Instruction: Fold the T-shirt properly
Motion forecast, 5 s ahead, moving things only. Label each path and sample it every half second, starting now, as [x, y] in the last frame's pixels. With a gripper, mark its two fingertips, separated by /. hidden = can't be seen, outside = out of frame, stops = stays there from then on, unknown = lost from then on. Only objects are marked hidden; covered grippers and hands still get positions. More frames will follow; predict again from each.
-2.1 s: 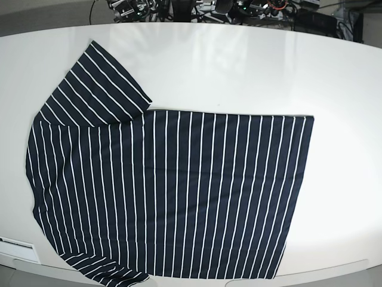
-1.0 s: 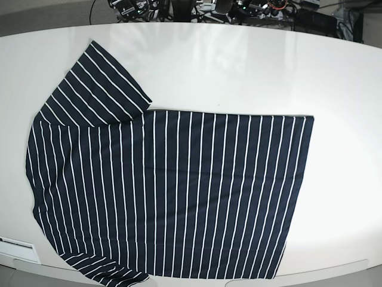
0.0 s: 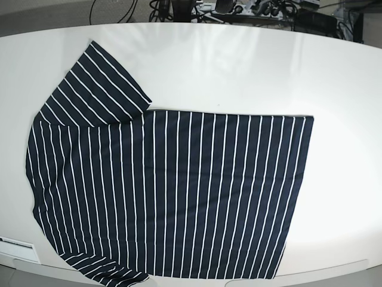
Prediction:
robot's left gripper: outside outside outside [281, 10]/[280, 10] [293, 79]/[293, 78] [311, 108]/[305, 89] [299, 121]/[297, 102] [294, 121]/[294, 119] stops
robot's right gripper: outside outside outside [85, 13]/[84, 13] [111, 62]/[110, 63] [90, 86]/[89, 86] [87, 87]/[86, 88] [87, 87]/[86, 88] [103, 71]/[93, 81] [102, 76]/[87, 89] [115, 50]/[100, 65]

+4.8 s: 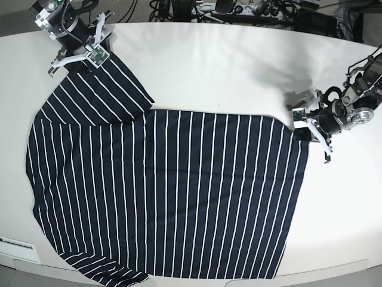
navy T-shirt with white stripes: [159, 184] [159, 184] [160, 182] [161, 179] [159, 159] [155, 141] [153, 136] [152, 133] [150, 142] [152, 154] [153, 161]
robot's left gripper: [293, 122]/[293, 120] [293, 122]/[293, 120] [293, 124]/[293, 122] [299, 116]/[299, 114] [296, 80]/[296, 79] [297, 67]/[297, 66] [293, 61]/[294, 60] [293, 61]/[294, 60] [298, 84]/[298, 83] [300, 100]/[300, 99] [293, 116]/[293, 115]
robot's right gripper: [113, 59]/[98, 73] [111, 53]/[97, 66] [94, 72]/[93, 74] [71, 89]/[69, 90] [52, 56]/[50, 57] [45, 27]/[43, 28] [47, 17]/[45, 18] [44, 14]/[42, 15] [21, 70]/[19, 71] [41, 118]/[39, 119] [49, 133]/[48, 134]

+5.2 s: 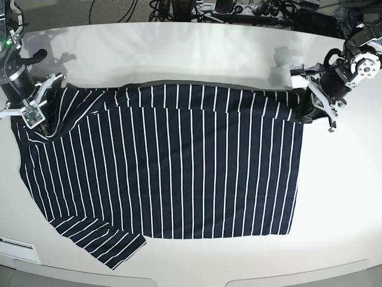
navy T-shirt with white stripes: [153, 163] [152, 176] [153, 176] [153, 176] [153, 176] [153, 176] [155, 174] [157, 172] [157, 172] [157, 173] [158, 159]
robot's left gripper: [293, 115]/[293, 114] [310, 165]/[308, 162] [304, 144]/[302, 138] [307, 171]/[303, 156] [299, 156]/[299, 156] [296, 149]/[295, 148] [287, 136]/[287, 136] [295, 130]/[295, 129] [294, 117]/[294, 117] [290, 119]/[289, 119] [293, 93]/[293, 93]
robot's right gripper: [51, 135]/[50, 136] [71, 169]/[60, 176] [69, 162]/[69, 163] [80, 140]/[79, 140] [75, 145]/[74, 146] [64, 156]/[64, 157] [66, 130]/[65, 130] [57, 124]/[56, 124] [63, 132]/[62, 132] [73, 121]/[73, 121] [64, 100]/[63, 100]

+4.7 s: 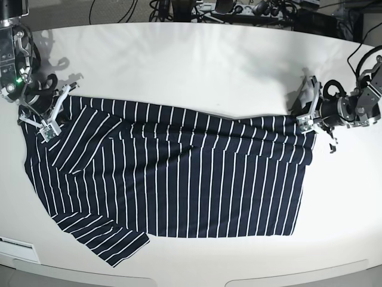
navy T-shirt with white stripes: [156, 172] [158, 148] [147, 128] [145, 125] [146, 123] [147, 122] [150, 117] [152, 114] stops
robot's left gripper: [289, 112]/[289, 112] [293, 73]/[293, 73] [297, 46]/[297, 45] [300, 39]/[300, 38] [295, 73]/[295, 73] [286, 59]/[286, 58] [291, 33]/[291, 32] [296, 48]/[296, 48] [286, 72]/[286, 72] [329, 182]/[329, 182] [324, 189]/[315, 188]
robot's right gripper: [70, 114]/[69, 115] [63, 90]/[62, 90] [51, 65]/[50, 65] [50, 58]/[49, 59] [53, 59]/[53, 60] [59, 64]/[59, 64] [56, 66]/[55, 66] [46, 66]/[45, 66] [53, 81]/[53, 82] [48, 101]/[47, 102] [49, 102]/[49, 103]

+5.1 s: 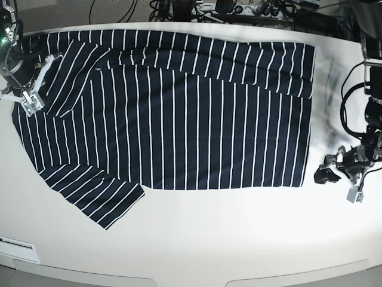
navy T-shirt with white stripes: [153, 115] [153, 115] [153, 115] [155, 116] [156, 115] [155, 116] [155, 116] [156, 114] [157, 112] [159, 108] [156, 100]
robot's left gripper: [324, 185]/[313, 185] [297, 175]/[287, 175] [294, 177]/[293, 177] [294, 180]/[294, 180] [294, 180]/[293, 180] [293, 178]/[292, 177] [293, 177]/[292, 177] [287, 190]/[287, 190] [292, 181]/[292, 181] [315, 174]/[314, 174] [300, 158]/[299, 157]
robot's right gripper: [49, 102]/[49, 103] [49, 102]/[49, 103] [50, 110]/[49, 111] [34, 186]/[20, 190] [53, 190]/[43, 186] [51, 181]/[40, 178] [59, 182]/[57, 182] [51, 190]/[49, 190] [37, 168]/[35, 169] [42, 158]/[40, 159] [42, 144]/[40, 145]

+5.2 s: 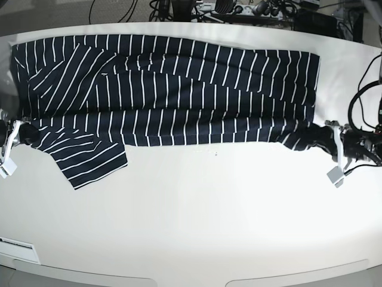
navy T-shirt with white stripes: [153, 96] [150, 90] [150, 89] [150, 89] [151, 89] [153, 88] [156, 85] [157, 83] stops
robot's left gripper: [302, 139]/[301, 139] [303, 117]/[303, 116] [303, 107]/[296, 98] [303, 106]/[296, 98] [303, 106]/[296, 98] [302, 113]/[294, 105] [301, 114]/[294, 106] [301, 114]/[294, 106] [301, 114]/[294, 106] [302, 114]/[294, 106] [306, 113]/[298, 105]
robot's right gripper: [40, 140]/[38, 141] [39, 128]/[37, 129] [43, 175]/[34, 179] [71, 165]/[57, 168] [81, 159]/[68, 162] [78, 153]/[77, 153] [83, 127]/[82, 128] [74, 79]/[73, 81] [59, 73]/[58, 74] [66, 61]/[65, 63] [57, 79]/[43, 95]

